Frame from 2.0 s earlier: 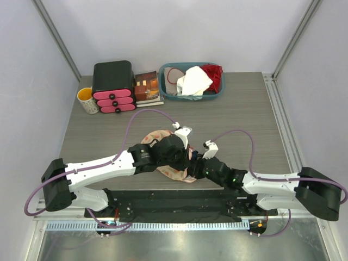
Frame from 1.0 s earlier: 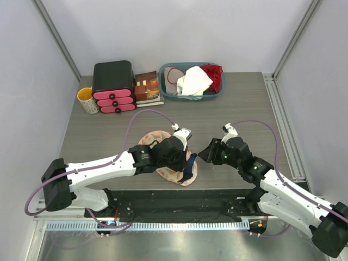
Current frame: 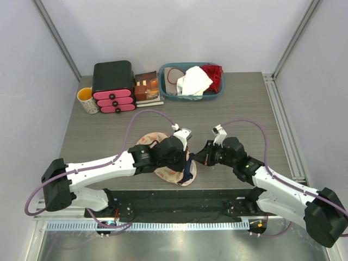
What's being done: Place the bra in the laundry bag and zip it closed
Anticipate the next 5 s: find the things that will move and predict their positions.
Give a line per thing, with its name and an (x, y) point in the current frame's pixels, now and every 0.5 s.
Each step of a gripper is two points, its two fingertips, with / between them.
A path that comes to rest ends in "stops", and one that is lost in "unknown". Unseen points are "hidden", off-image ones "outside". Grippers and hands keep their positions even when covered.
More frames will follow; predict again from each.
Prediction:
peach floral laundry bag: (166, 159) (167, 161) (168, 164) (167, 164) (167, 164) (167, 163) (168, 163) (170, 166) stops
navy blue bra: (186, 168) (188, 172) (191, 175) (190, 175) (189, 175) (190, 174) (190, 174) (191, 177) (190, 175) (190, 175) hidden
robot's left gripper: (187, 165)/(187, 165) (192, 167)/(192, 167) (193, 170)/(193, 170) (191, 168)/(191, 168) (190, 168)/(191, 168) (191, 169)/(191, 169) (192, 170)/(192, 170) (196, 171)/(196, 171) (192, 169)/(193, 169) (189, 169)/(189, 169) (188, 167)/(199, 174)
robot's right gripper: (193, 158)/(193, 158) (188, 166)/(188, 166) (190, 159)/(192, 159) (194, 167)/(203, 167) (195, 182)/(200, 182) (194, 182)/(194, 182) (195, 172)/(196, 172) (188, 170)/(188, 170) (190, 171)/(193, 170) (196, 175)/(202, 173) (204, 161)/(217, 163)

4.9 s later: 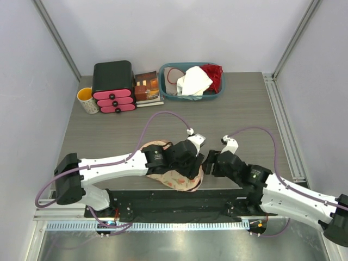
peach floral laundry bag: (171, 166) (170, 165) (170, 165) (166, 154) (166, 153) (166, 153) (166, 154) (170, 154) (170, 150) stops
navy blue bra: hidden hidden hidden (171, 171) (171, 171) (171, 171) (170, 171) (166, 170) (158, 163) hidden hidden
robot's left gripper: (189, 167)/(198, 173) (166, 182)/(171, 182) (152, 178)/(160, 174) (141, 156)/(149, 150) (151, 133)/(163, 131) (141, 156)/(154, 153) (135, 154)/(147, 147) (160, 135)/(169, 131) (165, 114)/(177, 113) (164, 166)/(170, 166) (165, 183)/(175, 182)
robot's right gripper: (202, 165)/(214, 166) (204, 152)/(215, 154) (193, 151)/(203, 153) (191, 150)/(200, 152) (190, 157)/(199, 160) (174, 142)/(184, 143) (170, 140)/(178, 142) (177, 154)/(184, 157) (178, 157)/(185, 161) (177, 158)/(182, 164) (175, 157)/(180, 163)

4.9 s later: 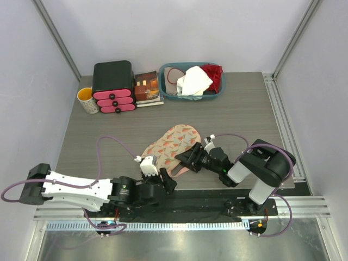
peach floral laundry bag: (171, 148) (171, 148) (171, 145) (174, 141) (172, 141) (172, 141) stops
robot's left gripper: (165, 183)/(176, 182) (156, 178)/(165, 174) (154, 168)/(162, 164) (152, 159)/(163, 156) (155, 169)/(161, 167) (160, 171)/(168, 168) (162, 165)/(167, 161) (162, 166)/(166, 162) (159, 163)/(164, 159) (157, 161)/(160, 158) (158, 157)/(158, 156)
robot's right gripper: (175, 157)/(181, 163) (174, 154)/(179, 160) (175, 153)/(178, 158) (176, 157)/(181, 163) (185, 145)/(196, 149) (189, 147)/(201, 152) (189, 146)/(200, 151) (190, 147)/(200, 152) (191, 149)/(201, 154) (187, 151)/(196, 156) (176, 152)/(183, 159)

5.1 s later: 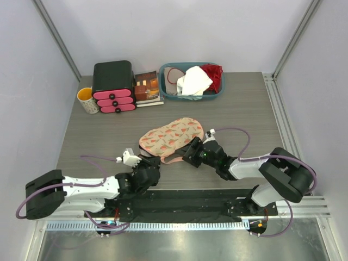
robot's left gripper: (158, 156)/(158, 156) (152, 162)/(157, 158) (153, 159)/(160, 154) (156, 158)/(162, 153) (156, 157)/(160, 153) (154, 151)/(156, 149) (154, 151)/(154, 151) (161, 154)/(161, 154) (164, 155)/(166, 154) (160, 153)/(164, 151) (160, 153)/(162, 152)
robot's right gripper: (176, 151)/(183, 158) (174, 147)/(179, 154) (176, 146)/(180, 154) (174, 146)/(178, 153) (174, 145)/(177, 153) (173, 146)/(176, 153) (173, 146)/(176, 153) (172, 145)/(175, 153) (173, 145)/(173, 147) stops

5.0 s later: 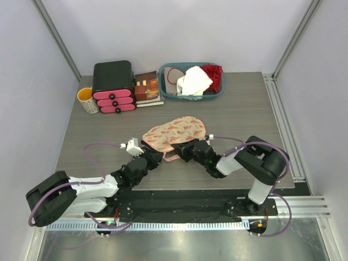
robot's left gripper: (160, 153)/(162, 152) (159, 153)/(162, 152) (159, 151)/(163, 150) (161, 149)/(162, 149) (162, 152)/(163, 152) (169, 157)/(169, 157) (171, 159)/(171, 159) (172, 159)/(173, 159) (172, 158)/(172, 158) (167, 157)/(171, 156) (164, 164)/(166, 164)
robot's right gripper: (172, 145)/(172, 147) (171, 146)/(171, 147) (171, 146)/(172, 147) (172, 146)/(172, 147) (174, 147)/(174, 148) (172, 156)/(181, 159) (175, 168)/(184, 163) (171, 167)/(177, 160) (174, 162)/(174, 162) (173, 161)/(173, 161) (169, 159)/(169, 159)

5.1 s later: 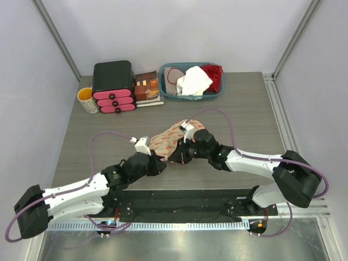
peach floral laundry bag: (176, 140) (176, 140) (175, 141) (173, 141) (177, 140) (183, 138) (180, 135) (179, 134) (179, 133) stops
robot's left gripper: (163, 165)/(166, 164) (161, 157)/(165, 157) (162, 157)/(165, 157) (163, 157)/(166, 158) (163, 156)/(164, 156) (168, 161)/(168, 161) (174, 165)/(174, 165) (190, 162)/(190, 162) (190, 162)/(191, 162) (180, 160)/(180, 160) (169, 157)/(170, 157)
robot's right gripper: (169, 159)/(169, 159) (168, 159)/(168, 159) (167, 159)/(167, 159) (166, 159)/(167, 159) (170, 159)/(171, 159) (189, 156)/(189, 156) (195, 153)/(203, 154) (194, 155)/(204, 161) (191, 153)/(193, 154) (195, 148)/(195, 148) (196, 150)/(197, 150)

